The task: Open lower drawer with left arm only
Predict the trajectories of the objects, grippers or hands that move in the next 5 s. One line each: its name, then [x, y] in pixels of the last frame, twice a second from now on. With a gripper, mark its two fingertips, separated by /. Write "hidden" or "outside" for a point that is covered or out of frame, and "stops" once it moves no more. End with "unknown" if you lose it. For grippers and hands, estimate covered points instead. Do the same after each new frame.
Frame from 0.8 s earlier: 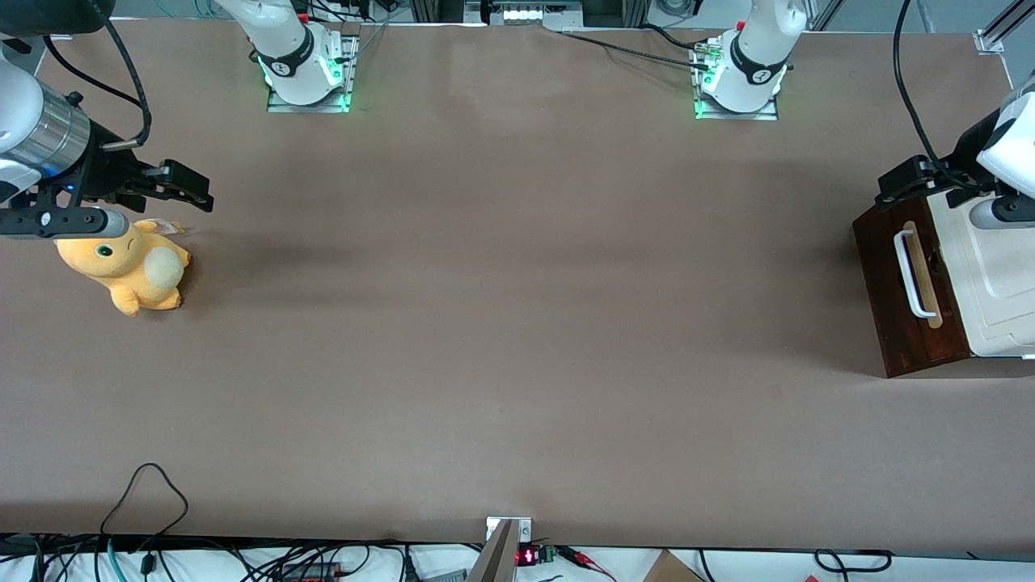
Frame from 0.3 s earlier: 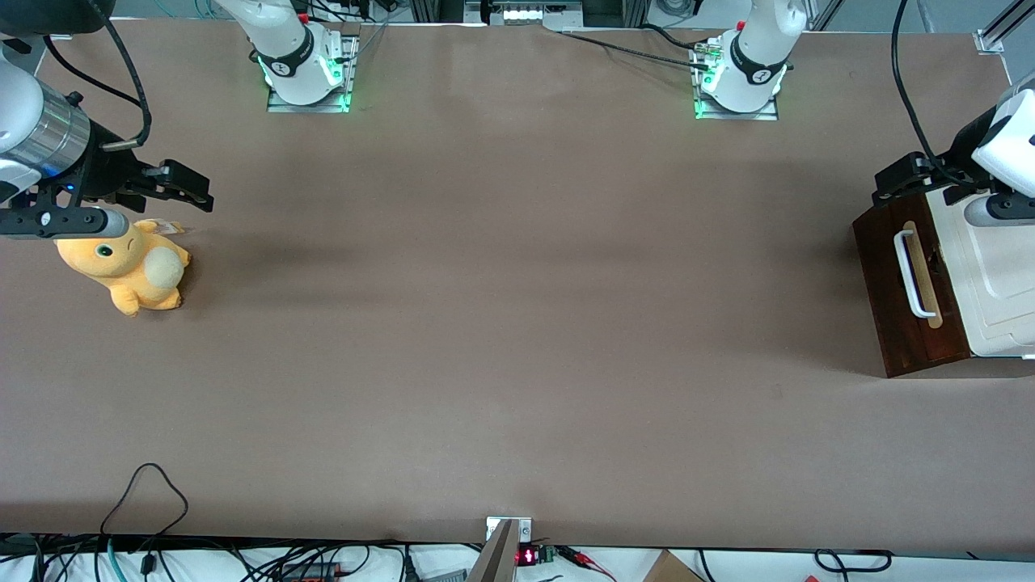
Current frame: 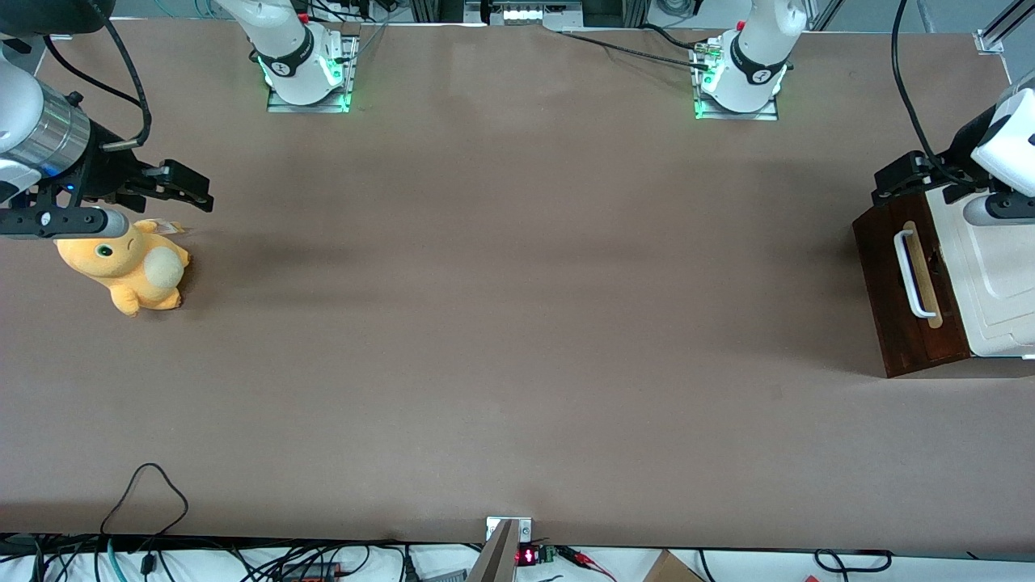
gripper: [876, 200]/[944, 198] [876, 193]/[943, 191] [877, 194]/[954, 189] [860, 209]/[929, 192] [843, 223]/[895, 204] [836, 232]/[883, 217] [855, 240]/[899, 228] [881, 250]/[921, 241] [900, 254]/[929, 247] [901, 260]/[927, 254] [898, 270]/[925, 263]

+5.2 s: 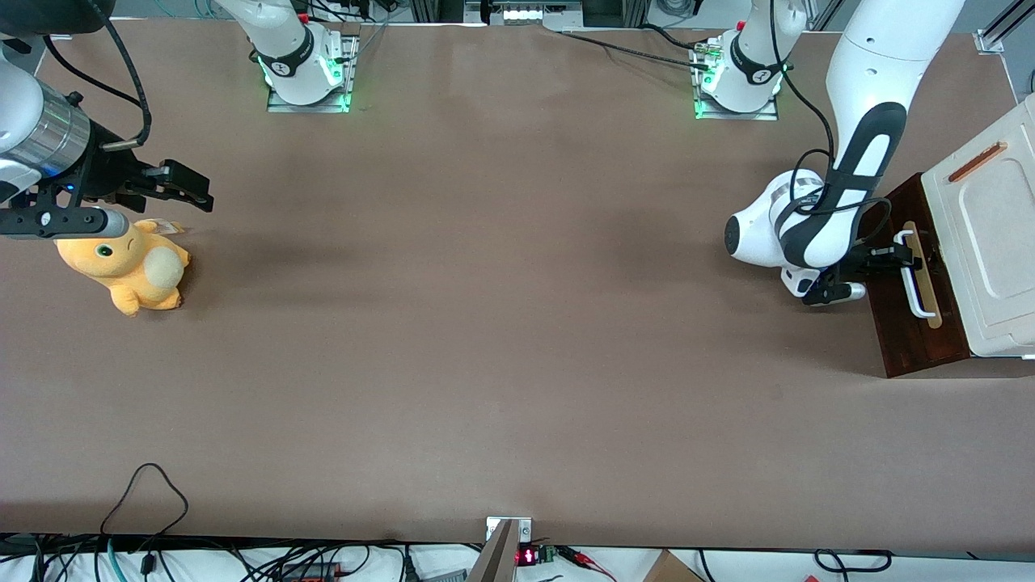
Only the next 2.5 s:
dark wooden drawer with white handle: [967, 275] [960, 275] [923, 275] [901, 275] stops
gripper: [904, 269]/[923, 264] [913, 267]/[921, 265] [871, 271]/[879, 269] [841, 273]/[849, 271] [810, 270]/[846, 261] [783, 254]/[842, 240]

